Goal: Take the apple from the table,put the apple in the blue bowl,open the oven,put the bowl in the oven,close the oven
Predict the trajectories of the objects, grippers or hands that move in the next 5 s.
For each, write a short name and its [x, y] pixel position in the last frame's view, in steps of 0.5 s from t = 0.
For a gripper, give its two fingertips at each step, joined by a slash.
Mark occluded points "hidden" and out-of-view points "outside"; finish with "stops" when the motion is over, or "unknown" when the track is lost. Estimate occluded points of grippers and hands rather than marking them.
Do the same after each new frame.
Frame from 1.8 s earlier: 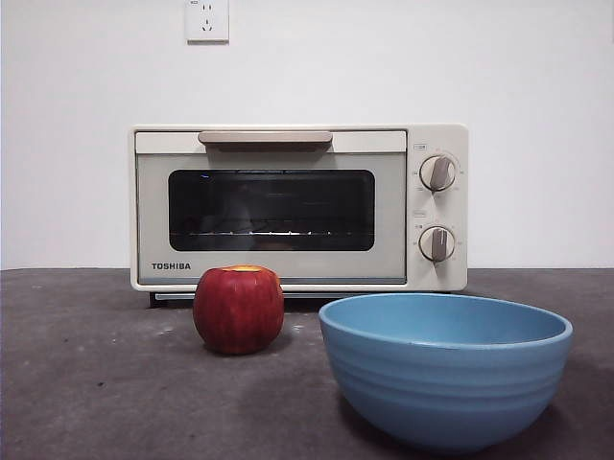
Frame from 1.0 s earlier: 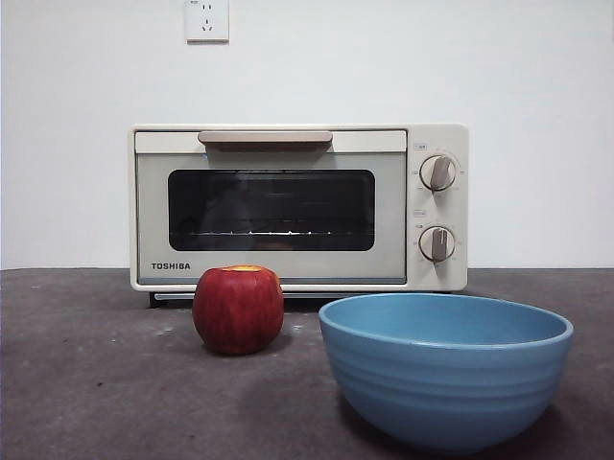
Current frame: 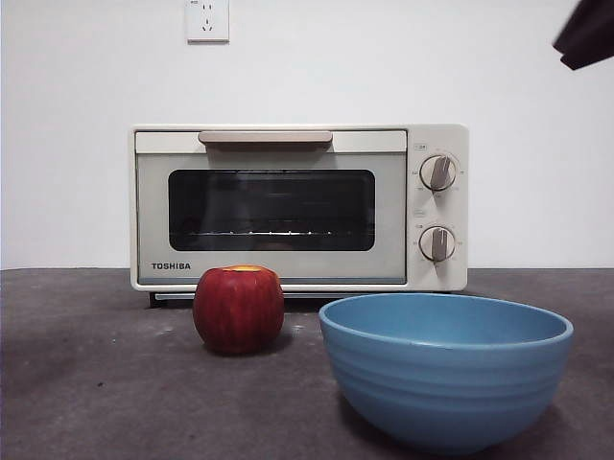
red apple: [238, 310] [238, 310] [238, 310] [238, 310] [241, 309] [262, 259] [351, 186] [426, 269] [429, 337] [427, 350] [427, 349]
left gripper: outside outside outside outside outside outside outside outside outside [54, 62]/[60, 55] [136, 75]/[141, 68]
right gripper: [556, 47]/[567, 65] [409, 73]/[467, 126] [253, 148]/[340, 192] [192, 254]/[286, 268] [198, 306]/[286, 302] [222, 273]/[306, 263] [307, 199]/[402, 196] [378, 295]/[488, 273] [381, 341]/[489, 319] [438, 217]/[527, 206] [525, 187]/[585, 179]

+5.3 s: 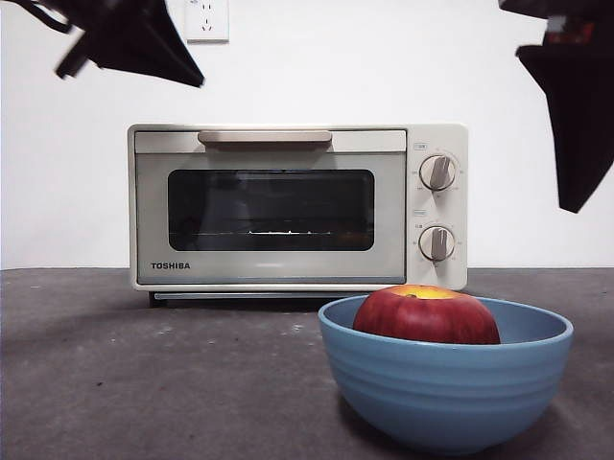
red apple: [427, 349] [427, 349] [427, 349] [427, 349] [427, 349] [427, 349] [427, 349] [427, 349] [438, 348] [374, 228] [295, 169]
blue bowl: [445, 372] [445, 372] [445, 372] [445, 372] [445, 372] [445, 372] [445, 372] [445, 372] [460, 372] [388, 253] [301, 188]
oven door with glass window: [271, 206] [271, 206] [271, 206] [267, 212] [259, 252] [253, 300] stops
left gripper: [199, 85]/[203, 79] [226, 121]/[232, 116] [238, 131]/[244, 127] [260, 150]/[267, 144] [270, 146]/[279, 139] [194, 67]/[203, 60] outside outside outside outside outside
right gripper: [570, 209]/[612, 199] [564, 207]/[612, 198] [559, 205]/[612, 197] [567, 197]/[612, 189] [589, 173]/[612, 167] [566, 168]/[612, 165] [530, 235]/[599, 226] [518, 322]/[575, 306] [525, 360]/[551, 349] [465, 238]/[485, 238] [366, 176]/[374, 183]

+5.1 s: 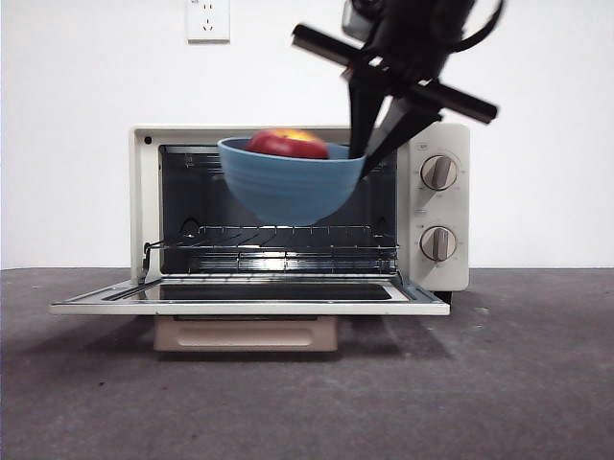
red apple: [286, 164] [292, 188] [315, 194] [319, 201] [319, 201] [319, 201] [319, 201] [319, 201] [321, 193] [320, 185] hidden
blue bowl: [291, 181] [295, 202] [318, 207] [322, 213] [322, 213] [322, 213] [322, 213] [322, 213] [325, 201] [324, 194] [321, 199]
oven door with glass window: [253, 301] [253, 301] [253, 301] [253, 301] [253, 301] [253, 301] [253, 301] [253, 301] [258, 266] [264, 226] [269, 207]
left gripper: outside outside outside outside outside [51, 119]/[59, 110] [67, 258]/[74, 250] [93, 336]/[100, 328] [108, 304]/[114, 295] [125, 257]/[129, 250] [138, 196]/[142, 189]
right gripper: [353, 171]/[360, 178] [349, 194]/[354, 201] [367, 195]/[372, 203] [367, 192]/[380, 201] [379, 144]/[405, 152] [454, 68]/[479, 74] [573, 26]/[591, 35] outside outside outside outside

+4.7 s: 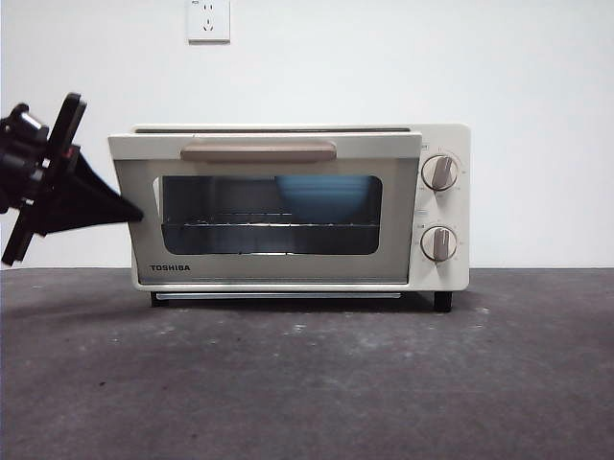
left gripper: [139, 220]/[143, 214] [138, 180]/[142, 174] [120, 123]/[125, 116] [65, 44]/[72, 35] [27, 12]/[35, 4] [22, 12]/[29, 3] [27, 13]/[35, 4] outside outside outside outside

